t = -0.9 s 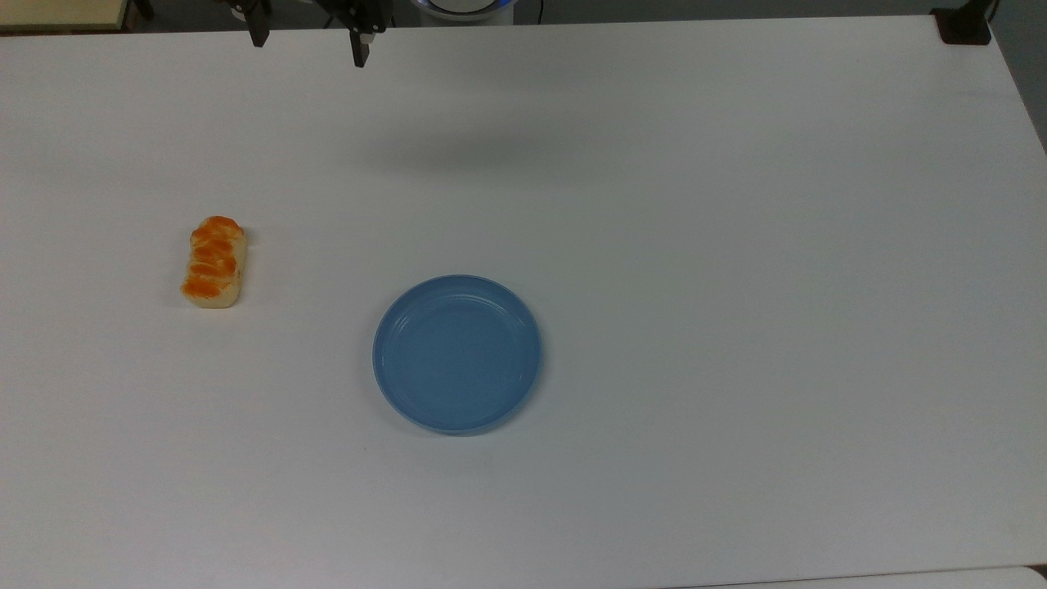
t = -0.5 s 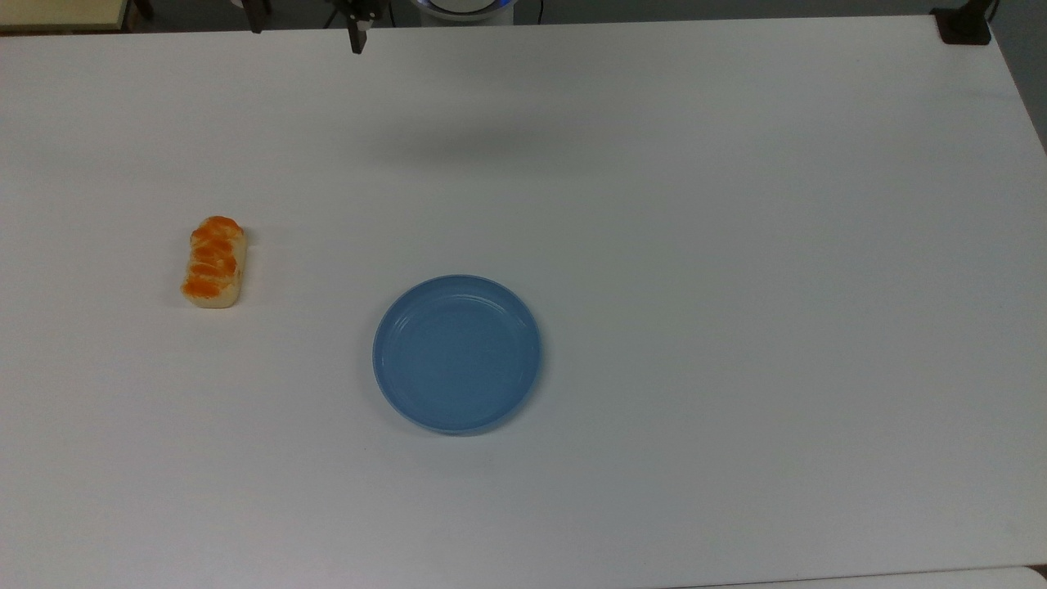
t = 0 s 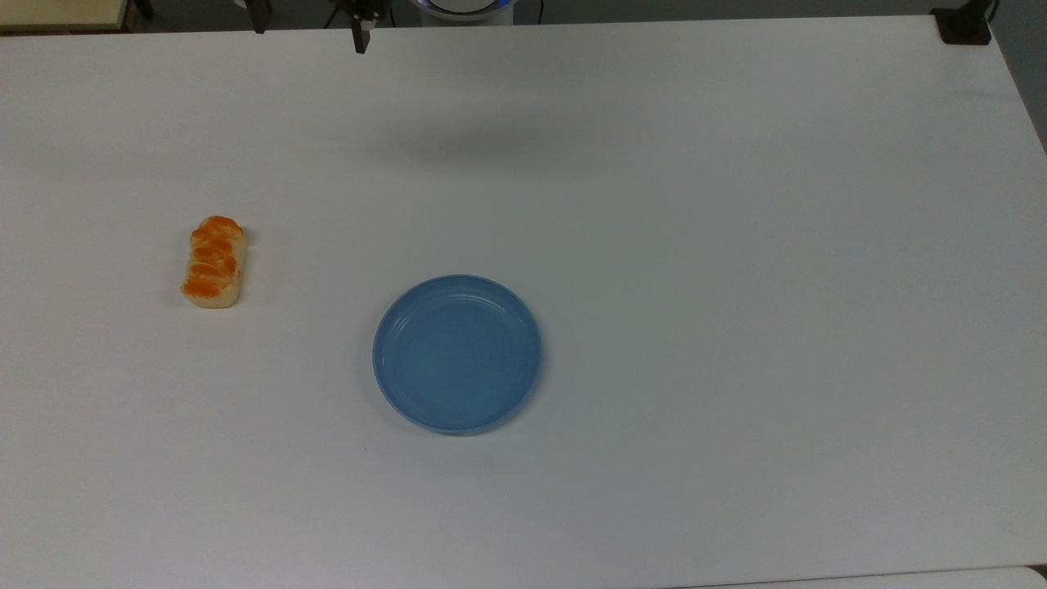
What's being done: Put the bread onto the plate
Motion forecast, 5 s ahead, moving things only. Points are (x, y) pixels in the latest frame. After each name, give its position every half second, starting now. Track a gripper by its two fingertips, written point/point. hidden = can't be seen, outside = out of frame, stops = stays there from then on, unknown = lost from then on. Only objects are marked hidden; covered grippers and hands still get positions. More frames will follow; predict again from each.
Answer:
golden bread roll: (214, 262) (214, 262) (214, 262) (214, 262) (214, 262) (214, 262) (214, 262) (214, 262) (214, 262) (254, 262) (348, 265)
gripper: (267, 29)/(359, 46) (271, 30)/(363, 47) (273, 30)/(366, 44) (268, 32)/(362, 40) (261, 31)/(356, 41) (152, 40)/(245, 57) (109, 132)/(193, 148) (143, 211)/(218, 223) (173, 247)/(244, 257) (223, 275)/(257, 279) (364, 267)/(400, 272)

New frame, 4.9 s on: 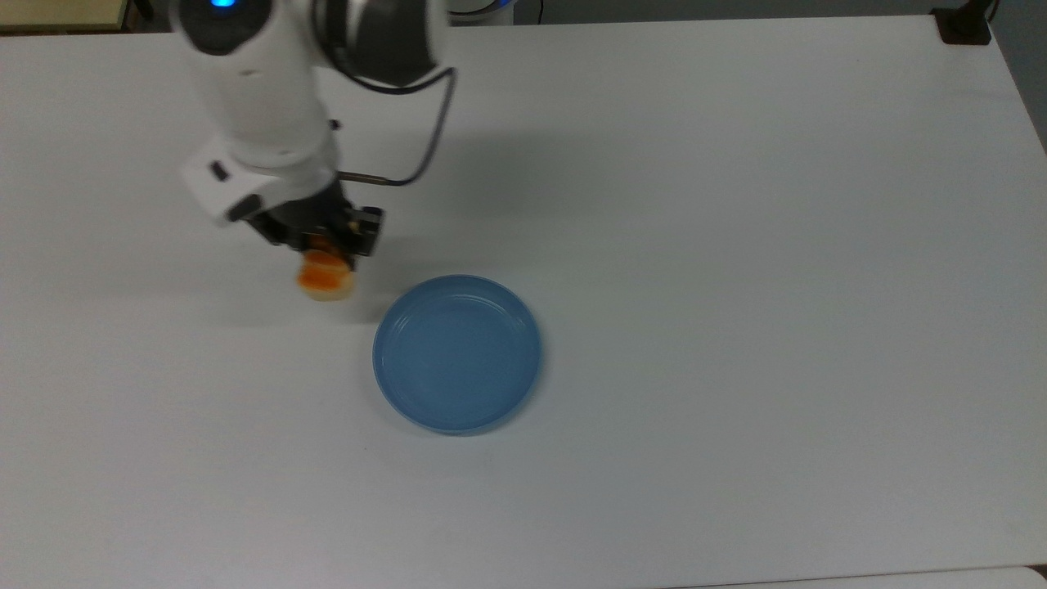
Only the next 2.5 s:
golden bread roll: (324, 254) (423, 301) (435, 337) stops
gripper: (302, 259)/(338, 263) (421, 305)/(455, 315) (402, 320)/(468, 349) (369, 299)/(436, 335) (282, 106)/(368, 127) outside

